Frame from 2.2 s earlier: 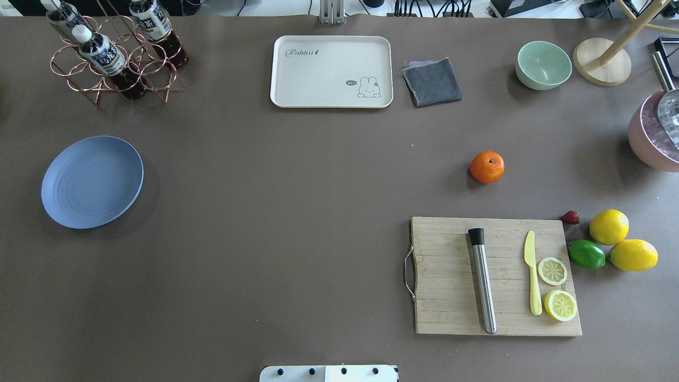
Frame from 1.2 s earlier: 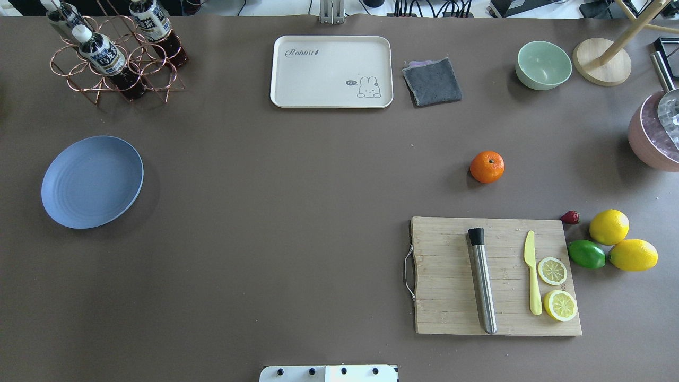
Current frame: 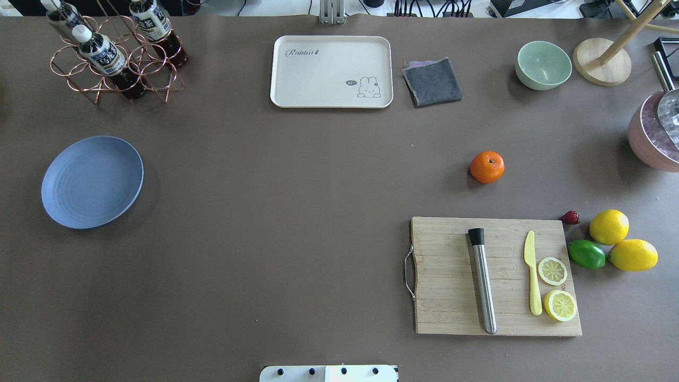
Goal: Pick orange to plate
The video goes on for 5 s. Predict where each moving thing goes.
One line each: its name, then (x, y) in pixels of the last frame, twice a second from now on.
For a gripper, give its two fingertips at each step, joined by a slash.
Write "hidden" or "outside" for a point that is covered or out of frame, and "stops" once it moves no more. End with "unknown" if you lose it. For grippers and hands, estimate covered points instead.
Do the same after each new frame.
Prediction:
robot's left gripper: outside outside outside outside outside outside outside outside outside outside/(11, 123) (11, 144)/(44, 143)
robot's right gripper: outside outside outside outside outside outside outside (669, 103)/outside (562, 96)/(603, 96) (503, 114)/(542, 118) (486, 130)/(525, 134)

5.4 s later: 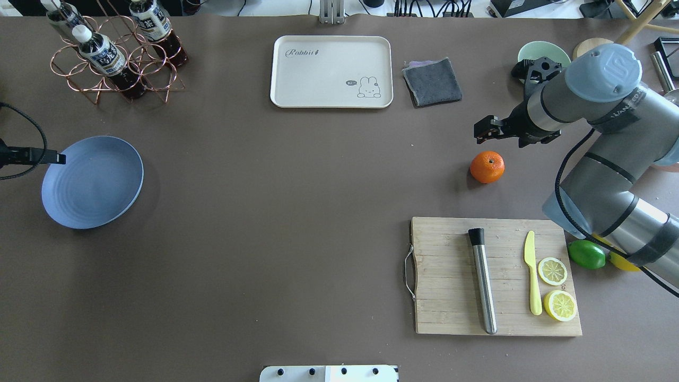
blue plate: (92, 181) (97, 181) (108, 177) (133, 149) (160, 128) (217, 133) (274, 156) (328, 196) (343, 212) stops
orange: (487, 167) (487, 167) (487, 167) (487, 167) (488, 167) (490, 167) (487, 165) (474, 155) (458, 150) (413, 169) (368, 209)
robot's left gripper: (33, 159)/(66, 159) (51, 169)/(73, 170) (69, 169)/(70, 169) (90, 145)/(91, 145) (109, 130)/(111, 130) (167, 139)/(168, 139) (230, 162)/(231, 162) (282, 202)/(284, 201) (292, 214)/(297, 212) (264, 178)/(287, 171) (217, 137)/(254, 127)
robot's right gripper: (479, 140)/(517, 143) (476, 143)/(515, 146) (474, 144)/(513, 147) (472, 153)/(510, 155) (476, 163)/(514, 164) (474, 168)/(511, 169) (469, 168)/(499, 171) (456, 155)/(486, 159) (440, 150)/(471, 154) (393, 166)/(425, 172) (353, 207)/(385, 211)

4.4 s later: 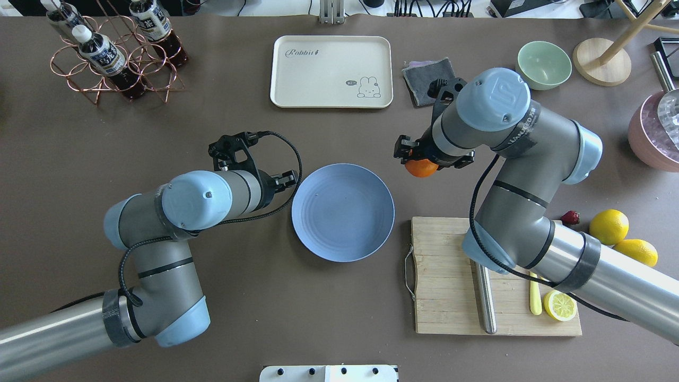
orange: (421, 161) (374, 205) (359, 209) (348, 210) (342, 210) stops
robot's left gripper: (271, 186)/(291, 179) (227, 146)/(264, 136) (140, 102)/(179, 91) (66, 97)/(107, 88) outside/(33, 128) outside outside outside outside outside outside
robot's right gripper: (403, 161)/(435, 166) (357, 203)/(389, 207) (335, 212)/(366, 215) (324, 208)/(361, 214) (340, 179)/(381, 187) (461, 145)/(506, 143) (622, 130)/(669, 123) outside outside outside outside

